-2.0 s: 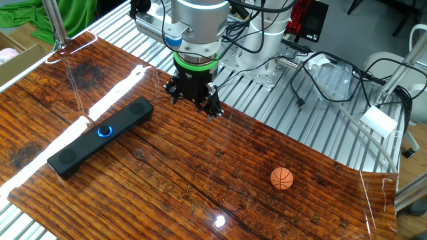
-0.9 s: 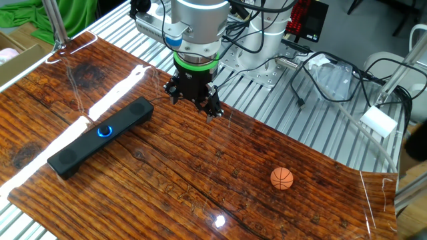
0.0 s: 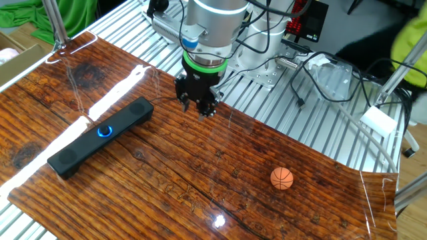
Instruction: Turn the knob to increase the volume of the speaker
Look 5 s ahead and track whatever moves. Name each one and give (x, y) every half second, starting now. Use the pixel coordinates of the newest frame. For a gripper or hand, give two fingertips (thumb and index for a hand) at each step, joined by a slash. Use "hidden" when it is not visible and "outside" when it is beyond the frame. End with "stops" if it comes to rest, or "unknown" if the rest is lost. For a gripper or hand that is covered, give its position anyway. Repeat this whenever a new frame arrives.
gripper: (205, 119)/(184, 106) (196, 115)/(193, 114) (194, 115)/(194, 115) (195, 115)/(195, 115) (194, 116)/(194, 116) (183, 118)/(183, 118) (171, 119)/(171, 119) (157, 120)/(157, 120) (143, 122)/(143, 122) (130, 122)/(130, 122) (120, 121)/(120, 121)

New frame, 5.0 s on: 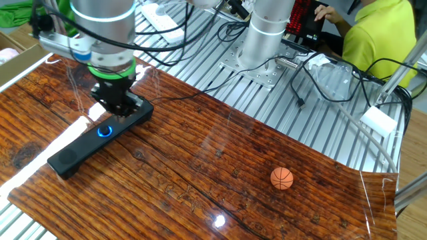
hand on the left: (325, 18)/(314, 21) (325, 18)/(315, 20) (326, 18)/(315, 19) (325, 21)/(314, 22) (325, 24)/(315, 24) (325, 24)/(315, 25) (325, 23)/(315, 24) (328, 32)/(319, 32) (334, 47)/(326, 46) (336, 56)/(327, 55) (334, 57)/(324, 54)
gripper: (122, 121)/(122, 121) (120, 127)/(120, 127) (120, 129)/(120, 129) (122, 127)/(122, 127) (122, 127)/(122, 127) (122, 128)/(122, 128) (122, 129)/(122, 129) (124, 131)/(124, 131) stops

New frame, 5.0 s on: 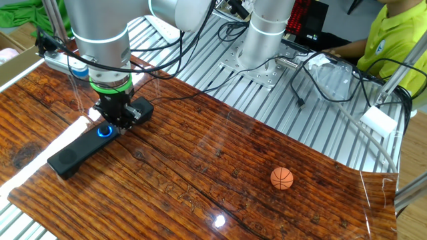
hand on the left: (334, 57)/(324, 54) (334, 57)/(324, 54) (332, 46)/(324, 42) (335, 57)/(326, 55) outside outside outside outside outside outside outside

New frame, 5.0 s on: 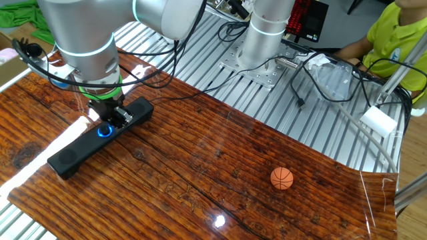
gripper: (119, 129)/(119, 129) (118, 129)/(118, 129) (113, 130)/(113, 130) (111, 129)/(111, 129) (109, 130)/(109, 130) (109, 130)/(109, 129) (113, 132)/(104, 128) stops

